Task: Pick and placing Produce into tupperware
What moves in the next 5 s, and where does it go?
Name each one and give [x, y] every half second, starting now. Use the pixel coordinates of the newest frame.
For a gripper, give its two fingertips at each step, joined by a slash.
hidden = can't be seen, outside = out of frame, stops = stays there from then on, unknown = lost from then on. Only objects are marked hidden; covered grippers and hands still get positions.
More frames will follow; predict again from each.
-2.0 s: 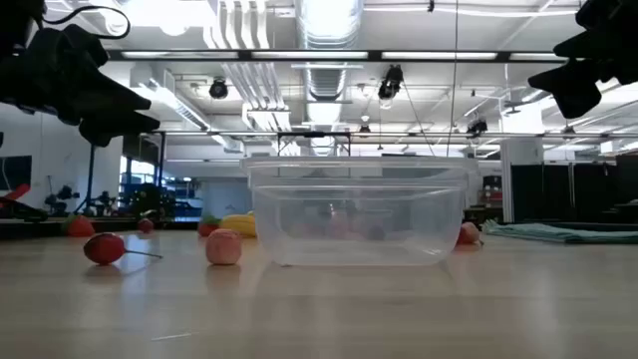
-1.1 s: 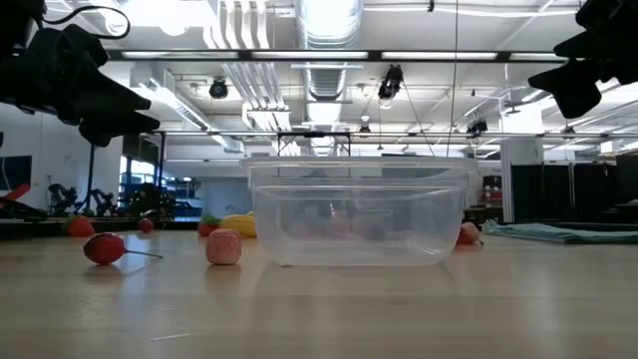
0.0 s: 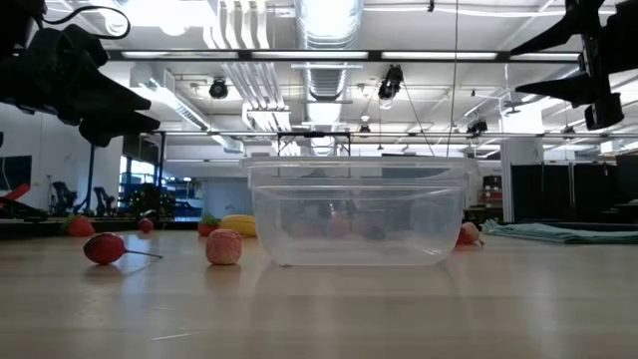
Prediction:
robot's right gripper: [514, 90]/[508, 56] [518, 25]/[506, 37] outside outside outside [518, 44]/[547, 58] [502, 131]/[528, 136] [481, 191]/[468, 180] [494, 196]/[482, 194] [488, 224]/[470, 219] [481, 238]/[465, 231]

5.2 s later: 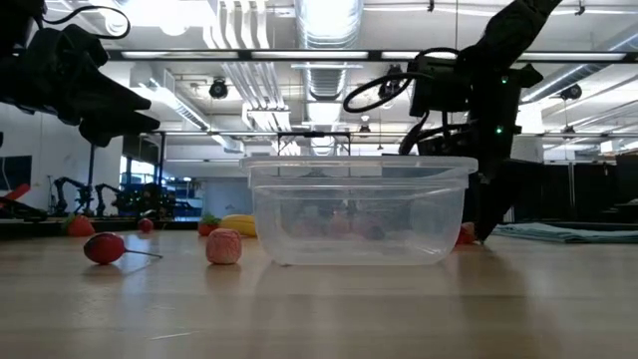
pink lychee: [468, 233] [466, 232] [457, 224] [405, 161] [368, 133] [388, 228] [418, 240] stops
robot's right gripper: [479, 240]/[465, 233] [470, 240]/[463, 237] [459, 235]/[455, 232] [400, 159]/[398, 160] [373, 143]/[370, 148] [396, 173]/[395, 172] [431, 166]/[434, 170] [466, 211]/[456, 207] [460, 234]/[451, 227] [460, 241]/[455, 235] [449, 238]/[448, 235]

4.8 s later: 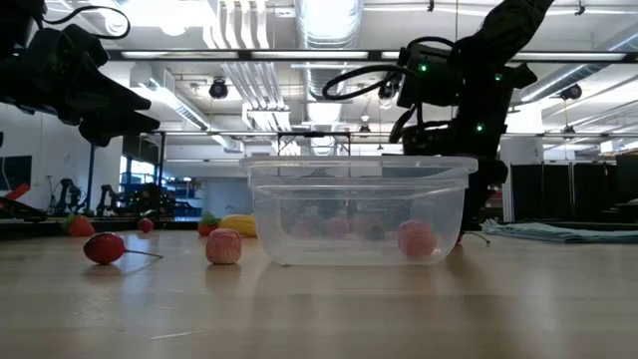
red cherry with stem: [453, 235] [450, 227] [390, 134] [368, 151] [338, 219] [331, 233] stops
robot's right gripper: [449, 238]/[447, 235] [450, 237]/[449, 234] [387, 138]/[390, 143] [354, 143]/[358, 155] [353, 156]/[372, 167] [370, 175]/[397, 182] [364, 201]/[392, 207] [367, 214]/[393, 221] [354, 209]/[386, 218] stops

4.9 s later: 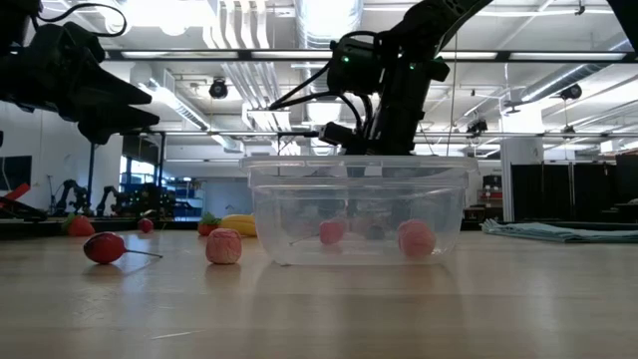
dark berry: [375, 232] [375, 232] [375, 232] [375, 232] [375, 232] [372, 215] [369, 168] [389, 203] [404, 235] stops
robot's right gripper: [353, 209]/[384, 218] [356, 211]/[388, 219] [363, 228]/[395, 235] [355, 233]/[387, 239] [372, 237]/[390, 240] [371, 228]/[385, 230] [354, 136]/[368, 144] [355, 166]/[391, 179] [371, 191]/[403, 195] [360, 225]/[389, 224] [362, 239]/[387, 237]

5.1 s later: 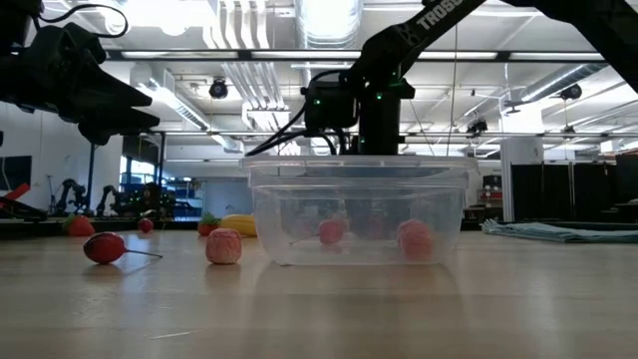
large red strawberry: [373, 225] [372, 225] [347, 149] [358, 134] [357, 176] [354, 231] stops
robot's right gripper: [362, 239]/[385, 237] [365, 238]/[380, 237] [337, 154]/[353, 160] [348, 119]/[372, 132] [344, 141]/[383, 153] [360, 145]/[375, 149] [375, 175]/[376, 173] [383, 204]/[382, 201] [374, 217]/[375, 214] [375, 228]/[377, 224] [374, 234]/[376, 229]

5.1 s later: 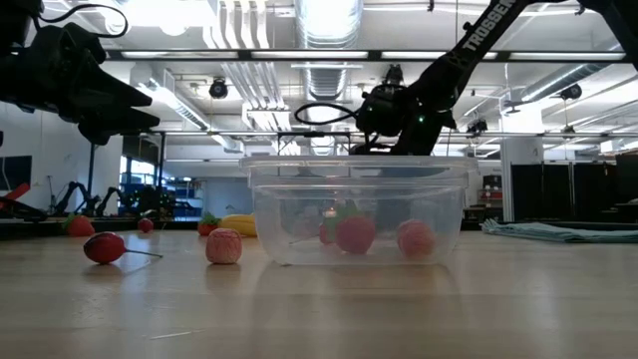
large red strawberry: [354, 231] [354, 231] [354, 231] [354, 231] [360, 233] [365, 234] stops
dark red strawberry: [373, 224] [375, 224] [374, 216] [356, 167] [342, 191] [329, 216] [324, 230] stops
robot's right gripper: [375, 235]/[378, 231] [370, 231]/[373, 228] [365, 225]/[371, 224] [356, 155]/[359, 161] [338, 138]/[349, 149] [310, 94]/[340, 109] [372, 120]/[396, 129] [361, 185]/[383, 190] [353, 210]/[374, 213] [356, 218]/[372, 220] [350, 221]/[365, 223]

